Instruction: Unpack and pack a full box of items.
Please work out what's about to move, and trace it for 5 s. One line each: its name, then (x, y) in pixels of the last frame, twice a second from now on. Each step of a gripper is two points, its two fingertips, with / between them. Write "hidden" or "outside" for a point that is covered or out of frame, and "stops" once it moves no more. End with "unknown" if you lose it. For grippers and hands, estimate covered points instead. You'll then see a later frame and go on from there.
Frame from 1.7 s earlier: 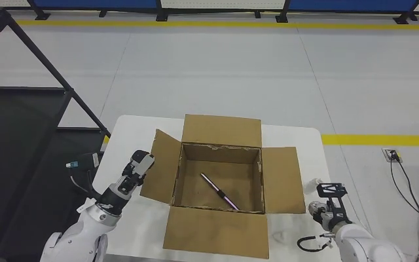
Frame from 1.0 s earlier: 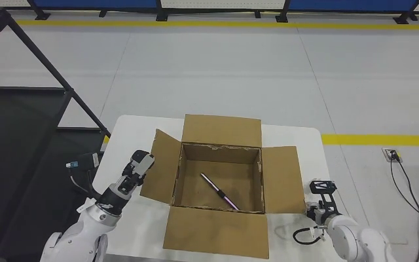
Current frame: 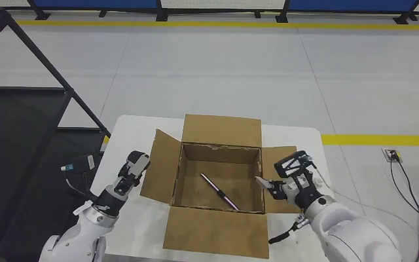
shiny metal rod: (220, 193) (220, 193) (220, 193) (220, 193) (220, 193) (218, 188) (242, 180) (280, 196) (290, 205) (292, 210) (291, 210)
robot's left gripper: (142, 154)/(146, 157) (132, 155)/(133, 158) stops
robot's right gripper: (253, 180)/(295, 157) (207, 191)/(234, 165) (205, 201)/(229, 177) (213, 197)/(227, 184) (217, 193)/(220, 190) (212, 185)/(214, 183) (230, 178)/(233, 177) (282, 194)/(285, 193) (291, 210)/(294, 210) (293, 213)/(296, 213) (289, 206)/(292, 206)

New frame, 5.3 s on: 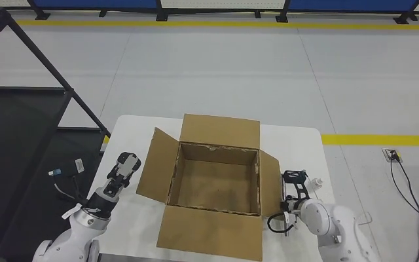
cardboard box: (215, 181) (207, 180) (207, 180) (207, 180) (207, 180) (207, 180) (207, 180) (206, 180) (203, 180) stops
robot's left gripper: (132, 155)/(133, 158) (132, 155)/(133, 158) (132, 155)/(133, 158) (132, 155)/(133, 158) (132, 155)/(133, 158) (132, 155)/(133, 157) (114, 163)/(119, 159) (120, 163)/(127, 160) (120, 163)/(128, 161) (121, 161)/(128, 160) (126, 159)/(134, 159)
robot's right gripper: (282, 202)/(285, 202) (280, 198)/(283, 198) (284, 201)/(287, 201) (279, 200)/(293, 201) (285, 188)/(301, 189) (276, 171)/(297, 169) (268, 169)/(293, 166) (262, 180)/(291, 176) (253, 182)/(284, 176) (279, 195)/(316, 192) (282, 205)/(301, 203)

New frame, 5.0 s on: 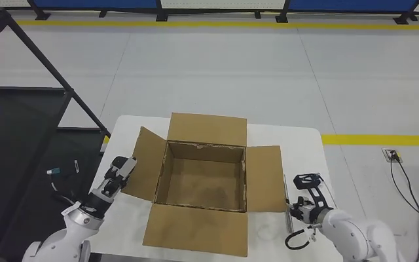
shiny metal rod: (287, 204) (287, 204) (287, 204) (288, 203) (289, 203) (295, 189) (285, 157) (238, 156) (204, 176) (210, 180) (207, 186)
robot's left gripper: (126, 159)/(134, 159) (124, 161)/(131, 160) (124, 160)/(131, 160) (120, 162)/(127, 162) (119, 162)/(125, 162) (119, 162)/(124, 163) (119, 162)/(125, 163) (107, 162)/(110, 163) (103, 163)/(105, 163) stops
robot's right gripper: (282, 205)/(301, 203) (279, 203)/(296, 201) (278, 205)/(295, 203) (279, 203)/(292, 202) (282, 205)/(290, 204) (290, 194)/(291, 194) (304, 151)/(305, 151) (220, 152)/(221, 152) (203, 178)/(203, 177) (213, 183)/(214, 183) (202, 181)/(210, 173)

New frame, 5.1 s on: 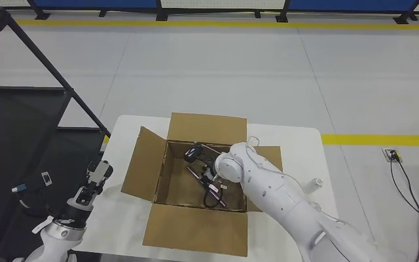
silver metal pulley: (310, 210) hidden hidden hidden hidden (313, 196) (321, 161) (227, 161) (205, 174) stops
robot's right gripper: (198, 181)/(206, 172) (195, 189)/(207, 172) (255, 177)/(289, 157) (307, 202)/(348, 204) (296, 209)/(330, 211) (308, 204)/(317, 205) (317, 164)/(329, 162) (215, 167)/(222, 161) (200, 179)/(206, 173) (197, 178)/(209, 168) (196, 176)/(209, 164)

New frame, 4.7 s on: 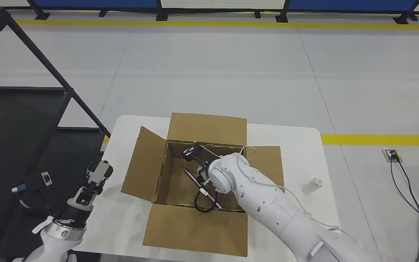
small clear bottle: (312, 186) hidden hidden hidden (312, 186) (316, 178) (280, 164) (219, 176) (220, 179) stops
robot's left gripper: (103, 163)/(105, 163) (103, 163)/(105, 163) (103, 163)/(105, 163) (103, 163)/(105, 163) (103, 163)/(105, 163) (103, 163)/(105, 163) (103, 163)/(105, 163) (103, 163)/(105, 163) (103, 163)/(105, 163) (103, 163)/(105, 163) (94, 164)/(97, 160)
robot's right gripper: (196, 177)/(209, 167) (194, 175)/(208, 163) (219, 163)/(240, 149) (296, 173)/(340, 172) (299, 184)/(335, 187) (312, 173)/(319, 173) (276, 155)/(283, 151) (212, 177)/(217, 172) (214, 178)/(219, 174) (206, 187)/(228, 169) (206, 181)/(235, 156)

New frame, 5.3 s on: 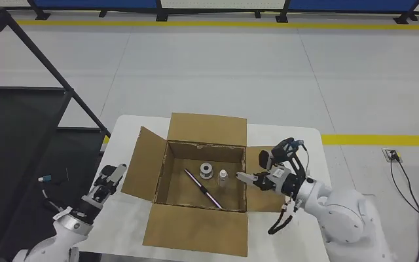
robot's left gripper: (114, 169)/(124, 166) (137, 171)/(152, 175) (158, 177)/(175, 182) (167, 179)/(185, 182) (167, 179)/(183, 176) (169, 178)/(185, 174) (164, 173)/(179, 171) (128, 188)/(133, 188) (140, 229)/(143, 232) (149, 231)/(144, 236) (154, 216)/(142, 217)
robot's right gripper: (236, 176)/(261, 155) (274, 182)/(291, 173) (263, 187)/(275, 174) (249, 190)/(252, 170) (211, 184)/(222, 167) (201, 188)/(217, 171) (202, 185)/(216, 166) (201, 182)/(217, 160) (220, 141)/(233, 132) (238, 121)/(253, 127) (231, 124)/(240, 134)

